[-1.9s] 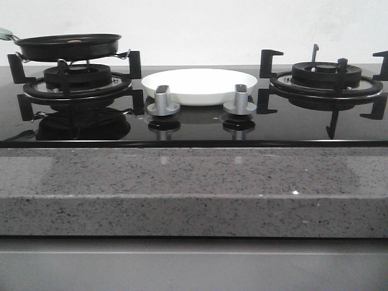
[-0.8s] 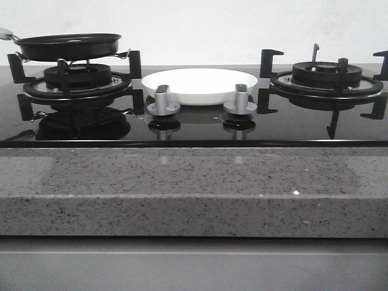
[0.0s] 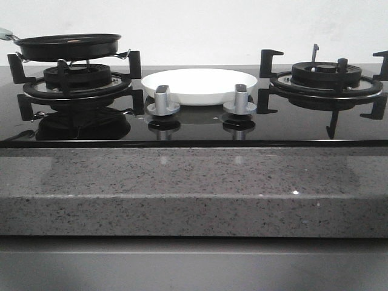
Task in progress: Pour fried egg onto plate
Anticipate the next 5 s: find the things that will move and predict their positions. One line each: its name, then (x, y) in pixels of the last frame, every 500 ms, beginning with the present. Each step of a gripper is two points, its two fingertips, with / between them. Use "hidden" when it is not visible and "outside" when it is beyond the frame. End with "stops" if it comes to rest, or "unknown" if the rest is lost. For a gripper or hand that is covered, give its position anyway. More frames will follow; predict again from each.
white plate: (199, 86) (199, 86) (199, 86) (199, 86) (199, 86) (199, 85) (199, 83) (201, 67) (207, 71) (207, 77) (207, 77)
right gripper: outside outside outside (316, 28)/(339, 29) (268, 65)/(288, 65) (248, 78)/(262, 79) (245, 76)/(254, 76) (253, 56)/(259, 58) (269, 55)/(275, 58) (269, 62)/(275, 64) (269, 62)/(275, 64)

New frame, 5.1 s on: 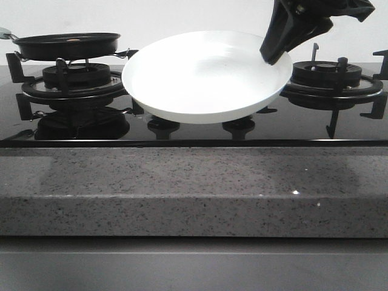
black frying pan: (66, 47) (66, 47) (66, 47) (67, 46) (86, 32) (106, 17) (126, 3) (165, 3) (179, 1) (178, 1) (117, 1)
fried egg: (73, 45) (73, 45) (73, 45) (74, 44) (89, 31) (104, 18) (120, 4) (154, 7) (172, 17) (189, 83) (190, 89)

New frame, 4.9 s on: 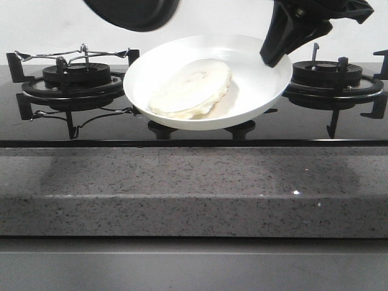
white plate: (208, 82) (208, 82) (208, 82) (208, 82) (208, 82) (208, 82) (208, 82) (208, 82) (208, 26) (207, 41) (204, 78)
black frying pan: (129, 1) (76, 3) (69, 18) (69, 29) (69, 40) (70, 47) stops
fried egg: (190, 89) (190, 89) (190, 89) (190, 89) (190, 89) (190, 89) (190, 89) (190, 89) (188, 29) (188, 41) (189, 75)
right gripper: (269, 64)/(275, 67) (269, 64)/(275, 67) (269, 64)/(275, 67) (269, 64)/(275, 67) (269, 64)/(275, 67) (269, 64)/(275, 67) (269, 64)/(275, 67) (269, 64)/(275, 67) (268, 21)/(274, 23) (260, 42)/(266, 43) (251, 79)/(258, 81)

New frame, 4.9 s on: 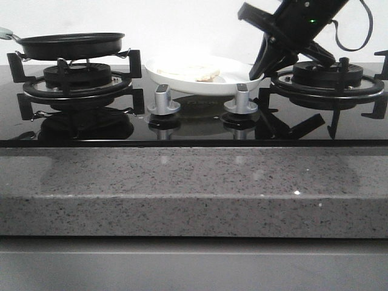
white plate: (204, 76) (203, 88) stops
fried egg: (189, 73) (189, 85) stops
right gripper: (252, 79)/(258, 81) (248, 76)/(263, 81) (273, 14)/(292, 16) outside outside outside outside outside outside outside outside

